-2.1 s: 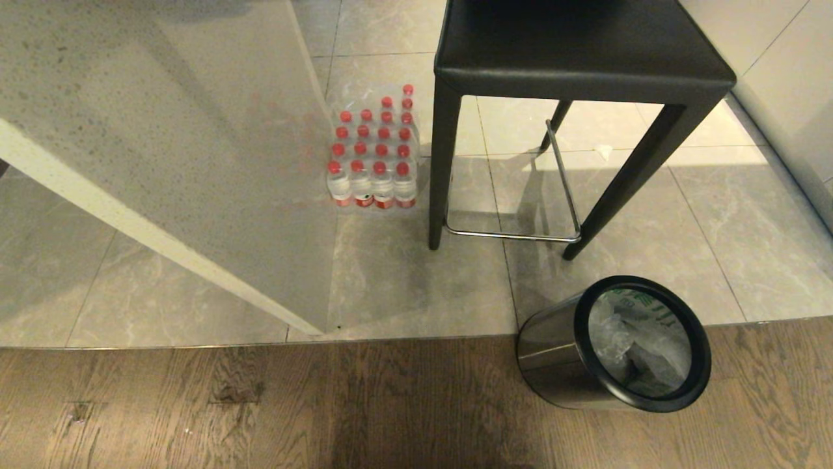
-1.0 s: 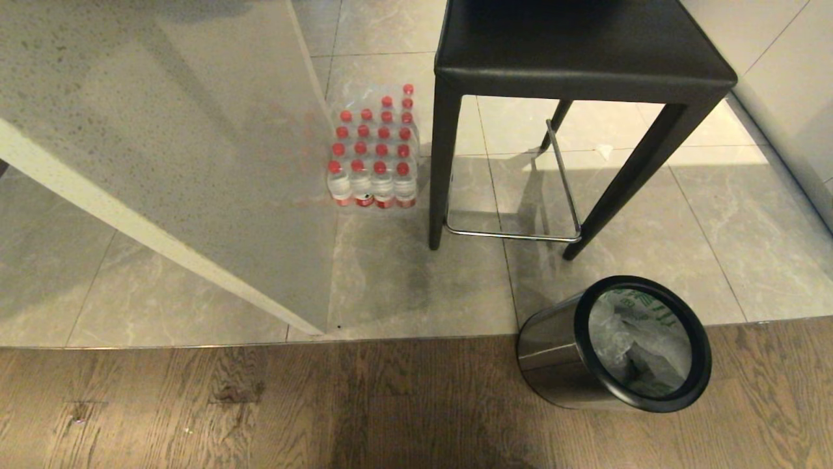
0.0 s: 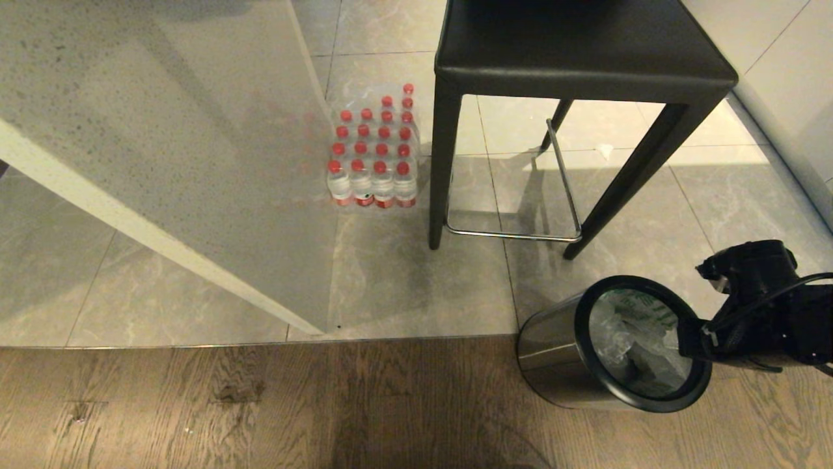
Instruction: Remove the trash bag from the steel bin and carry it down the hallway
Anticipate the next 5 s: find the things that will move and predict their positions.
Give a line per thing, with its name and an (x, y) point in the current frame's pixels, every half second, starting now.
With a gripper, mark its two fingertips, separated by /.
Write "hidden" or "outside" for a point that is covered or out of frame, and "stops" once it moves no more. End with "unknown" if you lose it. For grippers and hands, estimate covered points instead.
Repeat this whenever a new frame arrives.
steel bin sleeve with black rim: (614, 344) (614, 344) (616, 333) (627, 312) (662, 318) (690, 322) hidden hidden hidden hidden (820, 379)
inner steel bin with black base: (600, 341) (600, 341) (600, 336) (601, 325) stops
white trash bag with green print: (627, 343) (627, 343) (626, 334) (624, 317) (621, 321) stops
robot's right gripper: (668, 339)/(722, 348) (651, 317)/(710, 329) (667, 319)/(691, 324) (686, 307)/(701, 310) (713, 305)/(730, 308) (817, 304)/outside outside outside outside outside outside

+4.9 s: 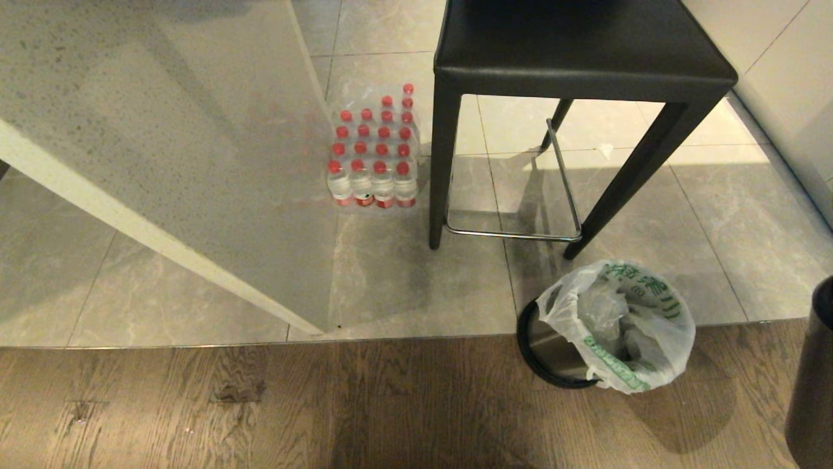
steel bin sleeve with black rim: (825, 384) (787, 345) (772, 337) (764, 334) (777, 354) (792, 403) (795, 430) (793, 440) (788, 439) stops
robot's right gripper: outside outside (819, 311)/outside (815, 323)/(831, 332) outside outside outside outside outside outside (770, 400)/(772, 400)

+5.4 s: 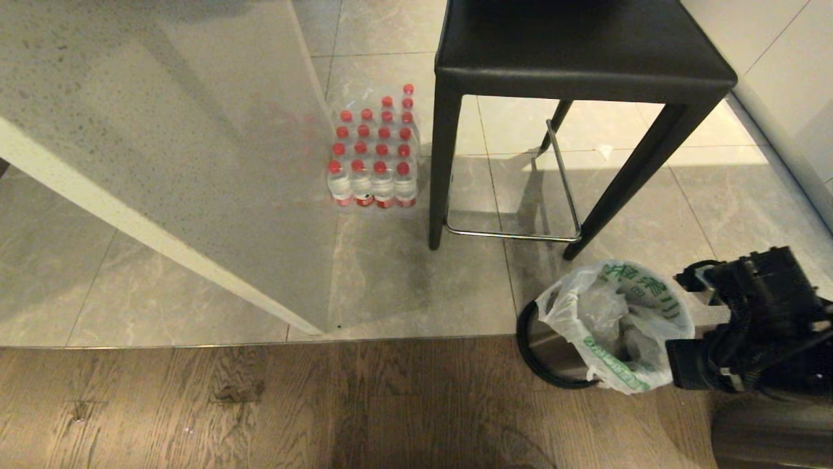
inner steel bin with black base: (599, 327) (599, 327) (599, 327) (599, 327) (590, 320) (591, 328) (588, 336) (587, 336) (586, 336) (580, 333) (582, 344)
white trash bag with green print: (617, 326) (617, 326) (617, 326) (617, 326) (605, 317) (604, 324) (605, 334) (602, 334) (601, 333) (595, 330) (594, 342)
robot's right gripper: (666, 353)/(691, 352) (609, 336)/(659, 333) (628, 342)/(692, 340) (630, 332)/(696, 335) (639, 328)/(670, 329) (664, 331)/(671, 332) (653, 332)/(679, 334) (632, 329)/(685, 332) (621, 329)/(680, 332) (647, 333)/(658, 334) (657, 335)/(659, 335)

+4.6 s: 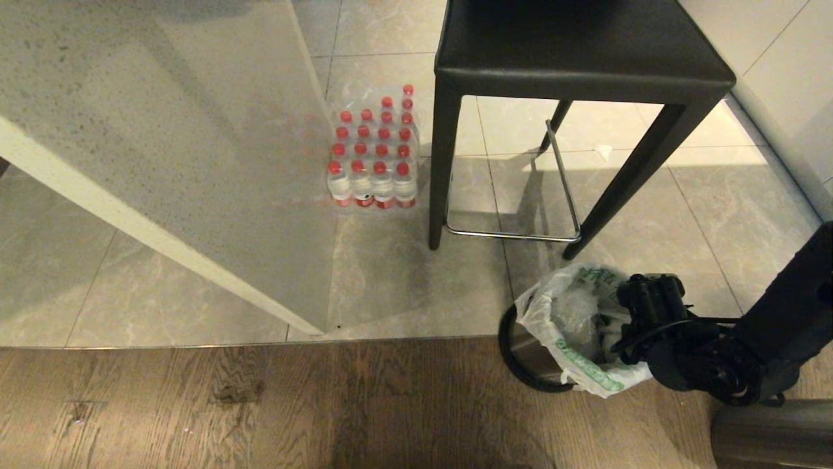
inner steel bin with black base: (579, 332) (583, 347) (592, 349) (590, 339) (590, 344) (590, 349) stops
white trash bag with green print: (594, 330) (594, 345) (599, 348) (595, 337) (598, 342) (602, 348) stops
robot's right gripper: (652, 334)/(654, 334) (660, 337)/(663, 337) (664, 333)/(667, 332) (658, 325)/(661, 325) (641, 326)/(665, 326) (628, 332)/(683, 333) (615, 340)/(679, 341) (606, 333)/(671, 335) (609, 336)/(677, 335) (622, 330)/(652, 329) (629, 330)/(631, 330)

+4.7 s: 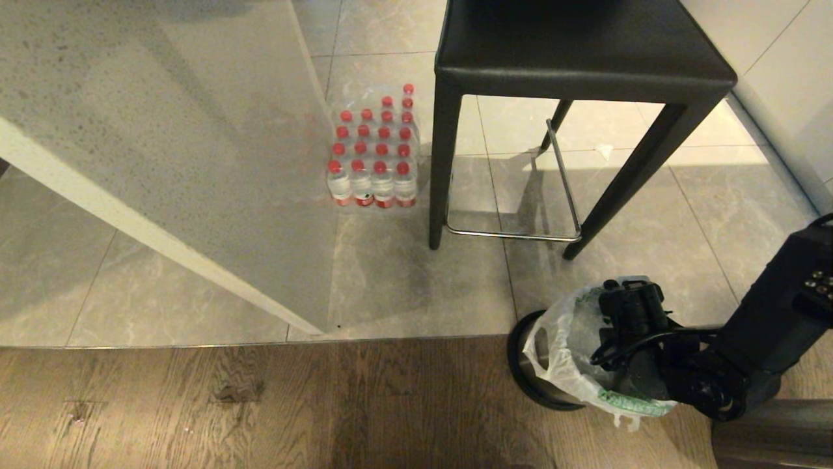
robot's right gripper: (635, 330)/(636, 330) (621, 329)/(622, 329) (642, 340)/(643, 340) (656, 350)/(664, 348) (634, 355)/(677, 345) (617, 348)/(672, 337) (614, 344)/(668, 335) (637, 338)/(640, 338) (632, 334)/(634, 334) (622, 337)/(623, 336) (642, 354)/(643, 353)

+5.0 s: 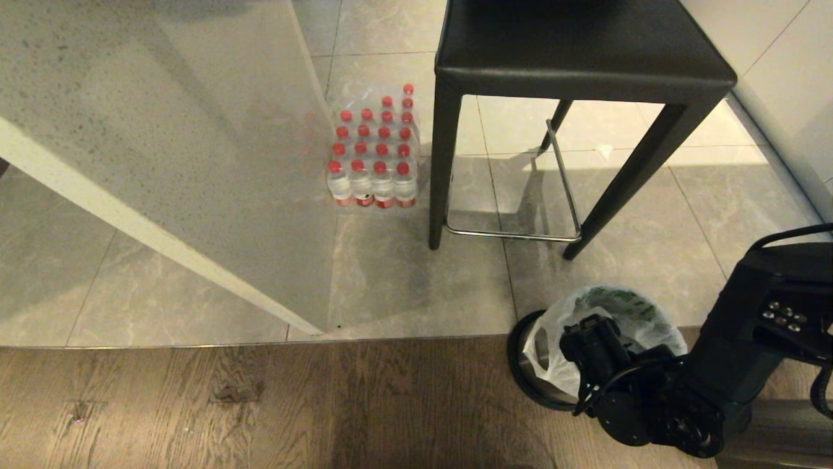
robot's right gripper: (642, 354)/(643, 353) (655, 352)/(656, 351) (649, 346)/(650, 345) (647, 348)/(648, 347) (644, 353)/(658, 346) (632, 357)/(670, 337) (628, 354)/(675, 330) (628, 354)/(672, 332) (644, 340)/(646, 340) (640, 332)/(641, 332) (621, 319)/(622, 318)

